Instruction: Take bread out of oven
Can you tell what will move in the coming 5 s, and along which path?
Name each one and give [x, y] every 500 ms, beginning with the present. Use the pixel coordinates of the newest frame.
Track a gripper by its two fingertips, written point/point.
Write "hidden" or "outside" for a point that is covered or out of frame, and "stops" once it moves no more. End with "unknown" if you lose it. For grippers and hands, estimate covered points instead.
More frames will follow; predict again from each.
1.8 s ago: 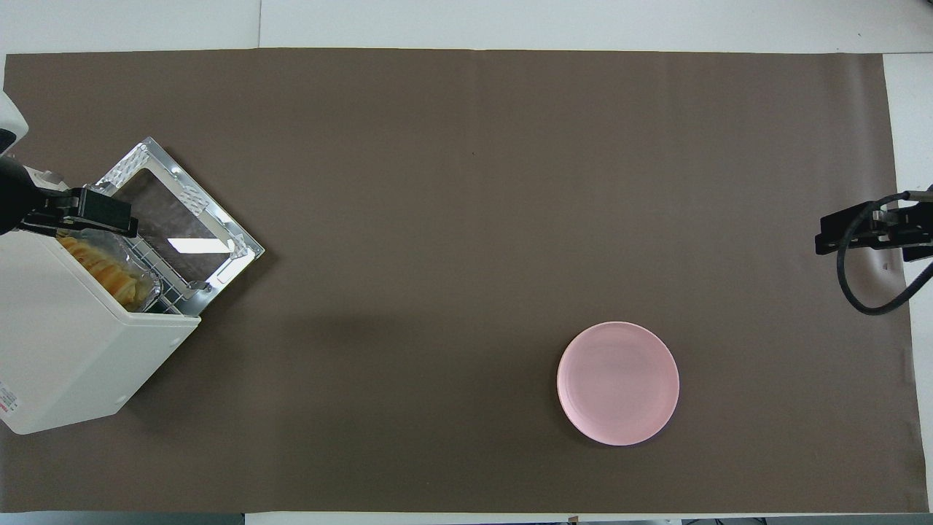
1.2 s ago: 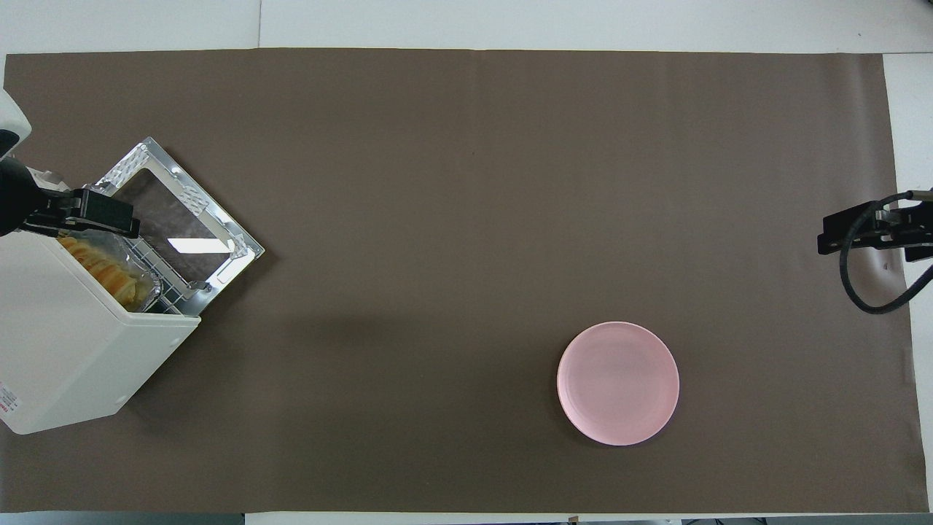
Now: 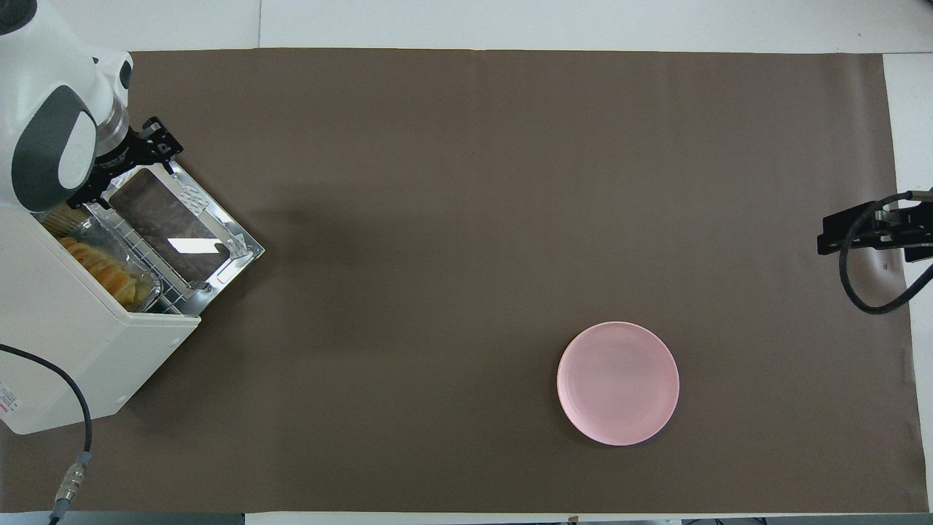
foil tray: [98, 265] [98, 265] [98, 265] [98, 265] [113, 256] [153, 237] [223, 212] [331, 216] [393, 233] [418, 248] [418, 248]
golden bread roll: [99, 270] [99, 270] [99, 270] [99, 270] [112, 261] [152, 231] [222, 207] [329, 211] [390, 230] [414, 245] [414, 245]
robot's left gripper: [159, 165]/[99, 197] [158, 184]/[106, 220] [154, 195]/[104, 232] [158, 203]/[110, 240] [150, 221]/[129, 237] [175, 202]/[174, 203] [303, 187]/[302, 187] [403, 214]/[402, 214] [447, 238]/[446, 238] [463, 241]/[446, 239] [479, 223]/[424, 225]
robot's right gripper: [907, 251]/[825, 245] [907, 251]/[825, 245] [907, 252]/[825, 245] [907, 252]/[825, 246] [906, 253]/[824, 246] [906, 253]/[824, 246] [914, 254]/[832, 246] [918, 255]/[837, 245] [921, 259]/[840, 249] [925, 261]/[844, 250] [885, 246]/[805, 242]

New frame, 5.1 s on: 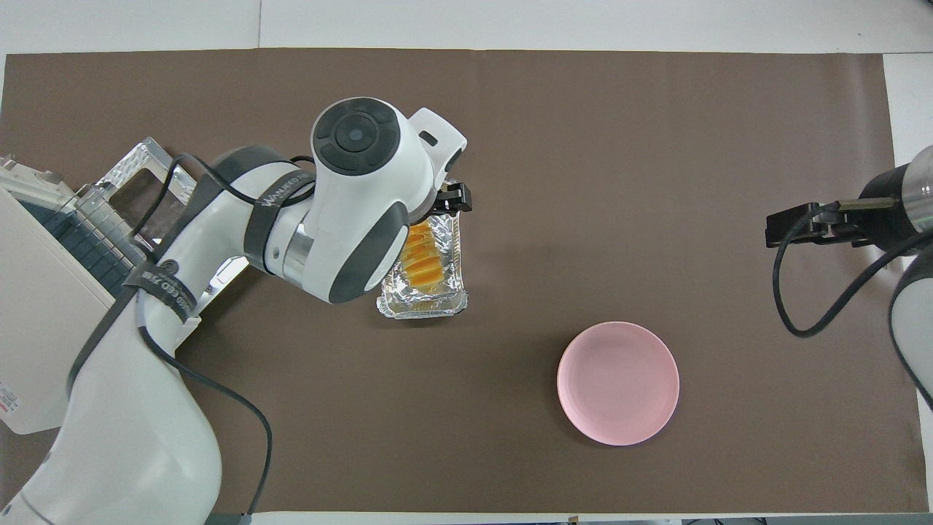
foil tray: [418, 248] [418, 248] [418, 248] [418, 248] [418, 248] [422, 249] [425, 249] [501, 202] [590, 178] [617, 207] [621, 216]
golden bread roll: [414, 245] [414, 245] [414, 245] [414, 245] [414, 245] [418, 246] [422, 246] [498, 200] [583, 179] [606, 208] [608, 218]
robot's left gripper: [453, 209]/[396, 215] [267, 176]/[199, 192] [173, 236]/[93, 250] [159, 266]/[77, 280] [149, 261]/[69, 274] [150, 259]/[70, 271] [144, 258]/[64, 264] [142, 258]/[62, 264] [142, 258]/[61, 264] [141, 231]/[61, 237] [144, 225]/[64, 231]
robot's right gripper: [854, 237]/[774, 238] [645, 229]/[577, 244] [535, 227]/[475, 231] [503, 233]/[451, 225] [499, 245]/[452, 237] [481, 258]/[456, 254] [463, 256]/[462, 255] [526, 201]/[525, 200] [649, 195]/[648, 195] [654, 221]/[653, 221] [672, 219]/[646, 215]

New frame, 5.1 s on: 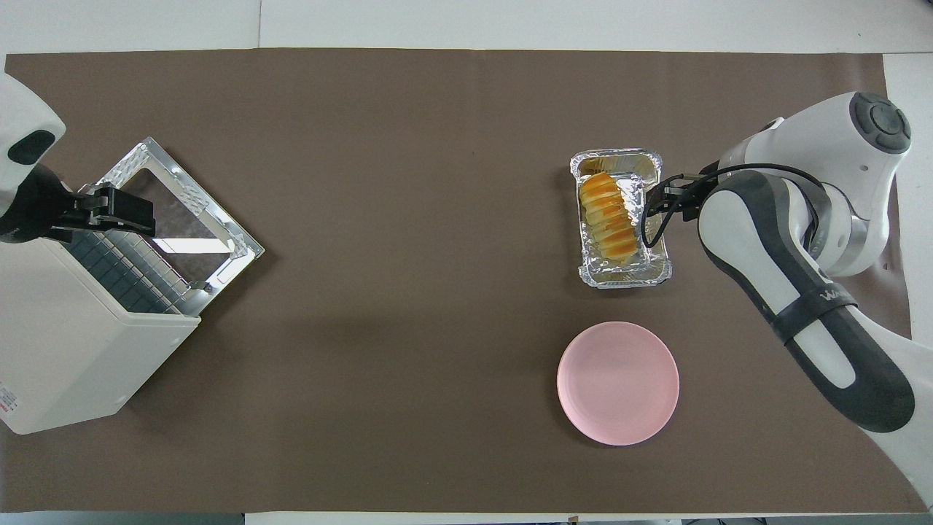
golden bread roll: [608, 219] [608, 219] [608, 219] [608, 219] [609, 218] [620, 220] [647, 277] [642, 366] [631, 386] [622, 381] [619, 382]
robot's right gripper: [680, 215]/[647, 211] [654, 193]/[601, 202] [642, 204]/[593, 211] [630, 211]/[597, 215] [620, 214]/[604, 216] [625, 211]/[620, 211] [653, 265]/[649, 266] [643, 378]/[639, 378] [634, 383]/[630, 383] [624, 381]/[620, 381] [636, 373]/[602, 372]

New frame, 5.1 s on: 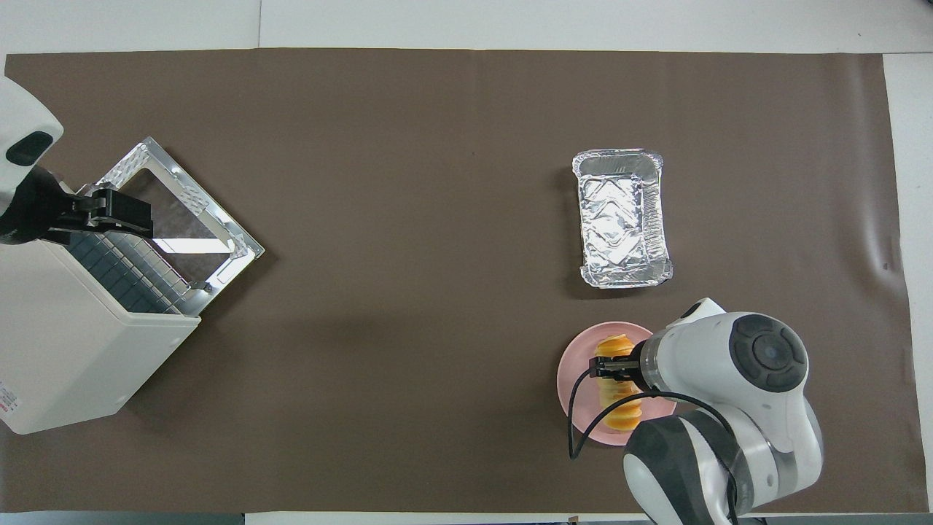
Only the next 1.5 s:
robot's right gripper: [648, 363]/[601, 361] [752, 300]/[684, 295] [863, 274]/[783, 276] [886, 247]/[805, 249]

